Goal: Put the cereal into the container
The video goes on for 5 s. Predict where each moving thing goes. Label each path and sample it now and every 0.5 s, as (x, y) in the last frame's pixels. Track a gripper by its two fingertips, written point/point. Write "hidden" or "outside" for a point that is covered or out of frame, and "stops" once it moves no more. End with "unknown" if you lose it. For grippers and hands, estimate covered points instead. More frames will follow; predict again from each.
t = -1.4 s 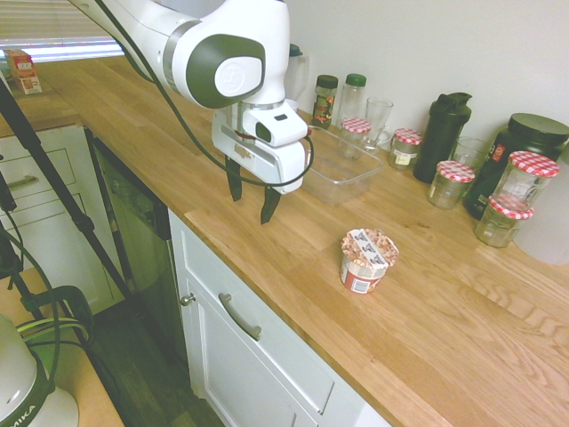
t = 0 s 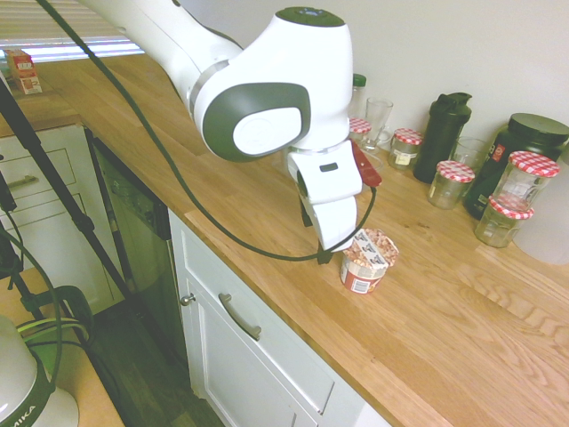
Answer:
red and white cereal cup: (366, 262) (366, 262) (377, 265) (383, 263) (383, 258) (371, 224) (345, 157) (331, 124) (324, 137) (327, 148) (330, 162)
gripper: (326, 261)/(312, 225) (342, 279)/(332, 243) (368, 284)/(356, 247) (389, 289)/(371, 257) (392, 280)/(373, 250) (391, 267)/(374, 242) (362, 176)/(345, 157) (342, 134)/(327, 123) (333, 148)/(318, 139) (339, 159)/(323, 149) (341, 172)/(325, 161)

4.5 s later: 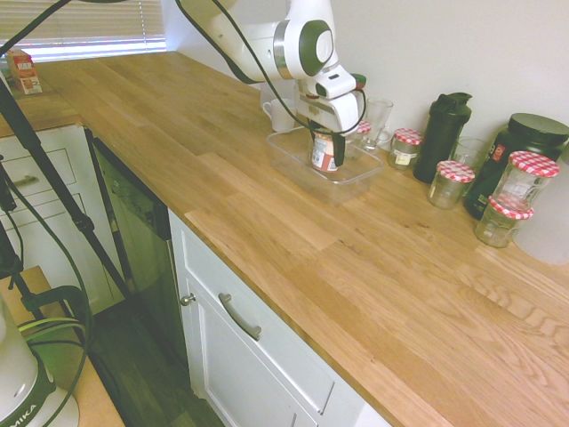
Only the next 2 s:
red and white cereal cup: (327, 149) (331, 163) (328, 165) (319, 165) (315, 165)
gripper: (338, 160)/(323, 150) (341, 173)/(325, 163) (340, 176)/(323, 166) (318, 176)/(299, 162) (297, 153)/(275, 138)

